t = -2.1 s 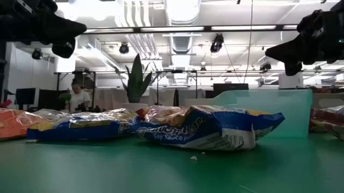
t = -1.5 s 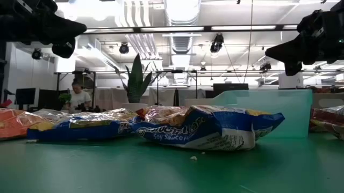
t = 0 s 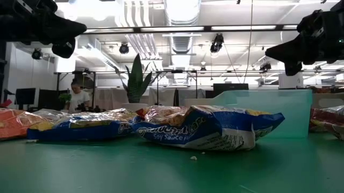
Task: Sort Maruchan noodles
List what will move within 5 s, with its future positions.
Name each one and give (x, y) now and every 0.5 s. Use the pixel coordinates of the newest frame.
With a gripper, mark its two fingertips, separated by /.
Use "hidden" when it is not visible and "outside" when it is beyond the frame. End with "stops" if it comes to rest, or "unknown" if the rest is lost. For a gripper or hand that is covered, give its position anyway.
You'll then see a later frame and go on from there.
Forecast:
robot's left gripper: (85, 29)/(85, 29) (85, 29)/(85, 29) (85, 29)/(85, 29) (85, 29)/(85, 29) (85, 29)/(85, 29) (84, 4)/(84, 4) outside outside (153, 29)/(153, 29) (162, 58)/(162, 56) (155, 86)/(160, 88)
robot's right gripper: (267, 61)/(266, 61) (267, 61)/(266, 61) (267, 61)/(266, 61) (267, 61)/(266, 61) (261, 63)/(261, 64) (260, 34)/(260, 35) (270, 46)/(271, 47) (270, 61)/(270, 62) (265, 45)/(265, 46) (265, 32)/(265, 33) (268, 39)/(268, 40)

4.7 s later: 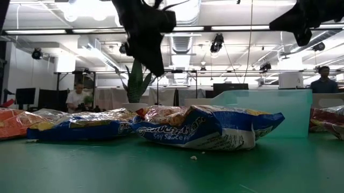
robot's left gripper: (158, 77)/(161, 75) (156, 88)/(162, 89) (157, 97)/(165, 98) (152, 108)/(162, 107) (157, 112)/(166, 112) (160, 113)/(161, 113) (178, 71)/(178, 71) (199, 41)/(199, 41) (180, 62)/(181, 62) (155, 77)/(174, 72) (157, 105)/(175, 98)
robot's right gripper: (265, 34)/(265, 35) (269, 42)/(269, 43) (271, 49)/(271, 50) (272, 56)/(272, 57) stops

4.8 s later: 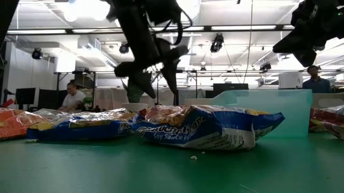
orange noodle packet: hidden hidden hidden hidden (192, 68) (234, 64) (235, 81) (230, 88) (228, 91) hidden hidden
robot's left gripper: (155, 97)/(174, 92) (156, 113)/(173, 105) (162, 126)/(178, 119) (168, 114)/(169, 113) (191, 43)/(191, 43) (232, 58)/(232, 58) (228, 72)/(230, 72) (227, 56)/(239, 54) (205, 56)/(212, 58) (227, 80)/(229, 80) (232, 85)/(233, 85)

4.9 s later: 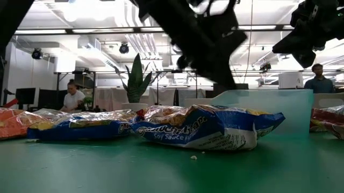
red noodle packet: (328, 120) (328, 120) (328, 120) (328, 120) (328, 120) (328, 120) (328, 120) (327, 120) (324, 120) (313, 101) (296, 70)
robot's left gripper: (231, 86)/(232, 86) (234, 96)/(235, 96) (213, 58)/(213, 58) (167, 57)/(167, 57) (165, 39)/(165, 39) (156, 40)/(156, 40) (156, 40)/(156, 40) (156, 38)/(156, 38) (156, 38)/(156, 38) (156, 38)/(156, 38) (158, 34)/(158, 34)
robot's right gripper: (273, 58)/(273, 59) (272, 59)/(272, 60) (271, 60)/(271, 61) (252, 48)/(253, 49) (305, 59)/(306, 60) (333, 81)/(334, 81) (314, 90)/(329, 94) (295, 108)/(311, 109) (295, 120)/(302, 120) (291, 105)/(292, 105) (281, 70)/(281, 70)

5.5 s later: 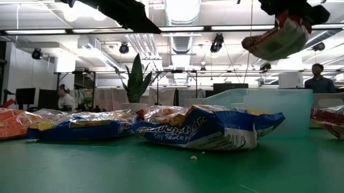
red noodle packet: (279, 39) (286, 54) (289, 80) (318, 86) (331, 92) (330, 96) (329, 100) stops
robot's left gripper: (159, 31)/(159, 31) (160, 29)/(160, 29) (157, 32)/(157, 32) (159, 30)/(159, 30) (159, 29)/(159, 29) (159, 29)/(159, 29) (160, 28)/(160, 28) (156, 42)/(156, 42) (164, 70)/(164, 70) (170, 94)/(172, 98) (167, 108)/(170, 113)
robot's right gripper: (279, 34)/(279, 34) (276, 47)/(276, 47) (284, 72)/(284, 72) (315, 82)/(315, 82) (319, 91)/(323, 91) (293, 77)/(303, 79) (268, 39)/(273, 45) (289, 32)/(291, 40) (276, 28)/(274, 36) (271, 40)/(270, 48) (272, 32)/(270, 41)

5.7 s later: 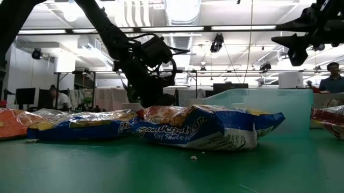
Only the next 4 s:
blue noodle packet: hidden hidden (200, 64) (203, 75) (206, 92) (201, 101) (191, 104) (188, 105) hidden
white plastic bin: (209, 109) (209, 109) (209, 109) (209, 109) (209, 109) (207, 109) (200, 109) (198, 109) (197, 109)
robot's left gripper: (165, 120)/(166, 121) (172, 75)/(172, 75) (192, 39)/(192, 39) (210, 56)/(210, 56) (206, 81)/(206, 81) (198, 89)/(199, 89) (184, 93)/(184, 93) (174, 94)/(177, 93) (165, 85)/(170, 85)

